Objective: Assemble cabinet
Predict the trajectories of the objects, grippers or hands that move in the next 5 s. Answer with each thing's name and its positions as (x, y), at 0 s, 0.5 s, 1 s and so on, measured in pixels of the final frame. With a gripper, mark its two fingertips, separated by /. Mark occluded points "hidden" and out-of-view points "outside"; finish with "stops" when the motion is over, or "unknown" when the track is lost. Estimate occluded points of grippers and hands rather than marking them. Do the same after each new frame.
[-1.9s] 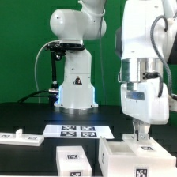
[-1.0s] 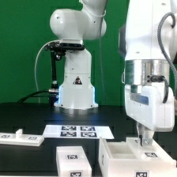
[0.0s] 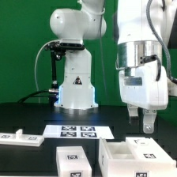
gripper: (135, 125)/(147, 131) (116, 122)/(137, 125) (104, 122)/(134, 124) (102, 122)/(134, 124) (102, 122)/(134, 124) (56, 123)/(90, 125) (43, 125)/(76, 127) (16, 125)/(46, 127) (11, 131)/(42, 132) (8, 131)/(38, 132) outside/(23, 132)

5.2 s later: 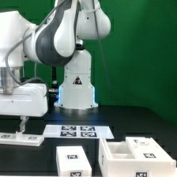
white cabinet door with handle: (19, 139) (19, 139) (20, 139) (22, 139) (23, 139) (23, 139) (22, 139) (19, 139) (37, 133) (48, 129) (64, 131)
gripper: outside/(17, 132) (7, 131)/(8, 131) (18, 132)/(18, 132) (10, 130)/(23, 131) (6, 130)/(35, 133) (2, 134)/(32, 137) (8, 134)/(27, 137) (16, 135)/(18, 135) (41, 124)/(43, 125) (44, 125)/(46, 125) (69, 126)/(70, 127)

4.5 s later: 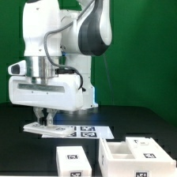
white cabinet door with handle: (48, 129) (64, 131) (79, 133) (92, 133) (99, 130) (101, 130) (105, 130) (107, 130) (109, 130) (111, 130) (111, 131)
gripper: (44, 125)/(46, 125) (69, 126)/(70, 127) (74, 127)/(76, 128) (82, 128)/(83, 129) (94, 125)/(94, 125) (94, 125)/(95, 125) (98, 124)/(98, 125) (101, 124)/(102, 125) (103, 124)/(103, 125) (106, 125)/(107, 125) (106, 126)/(106, 127)

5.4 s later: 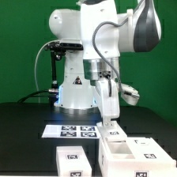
white cabinet door with handle: (111, 131) (110, 131) (110, 133) (113, 137) (115, 140) (117, 144) (118, 147) (118, 148) stops
gripper: (106, 126)/(107, 126) (104, 125)/(104, 126) (105, 127)/(106, 128) (106, 129)/(107, 130) (108, 133)/(109, 134) (109, 136)/(110, 137) (111, 141)/(112, 142) (113, 143)/(114, 144) (113, 143)/(114, 144) (110, 139)/(119, 149) (113, 128)/(129, 136)

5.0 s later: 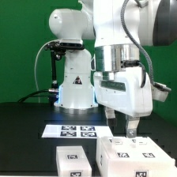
gripper: (113, 128)/(129, 136) (115, 126)/(137, 133) (112, 124)/(143, 128) (105, 128)/(143, 129) (105, 125)/(142, 126) (102, 125)/(137, 126) (103, 133)/(138, 135) (108, 141)/(141, 144) (102, 145)/(137, 148) (103, 151)/(138, 154) (106, 151)/(133, 154)

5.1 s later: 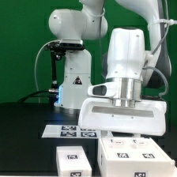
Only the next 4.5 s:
white cabinet door with handle: (143, 149) (138, 149) (142, 136) (140, 129) (139, 123) (139, 123) (139, 129) (141, 128) (140, 128) (135, 130)
white cabinet door with handle: (119, 149) (113, 146) (117, 136) (115, 129) (114, 122) (113, 122) (113, 128) (114, 126) (114, 126) (109, 128)
white cabinet body: (133, 161) (127, 160) (131, 149) (129, 140) (127, 130) (126, 127) (126, 132) (127, 129) (125, 128) (121, 130)
gripper: (110, 152)/(128, 153) (115, 151)/(124, 152) (120, 133)/(130, 134) (118, 113)/(128, 114) (118, 103)/(127, 104) (116, 95)/(126, 96) (115, 100)/(125, 100) (123, 91)/(133, 92) (125, 101)/(135, 101) (116, 96)/(126, 97)

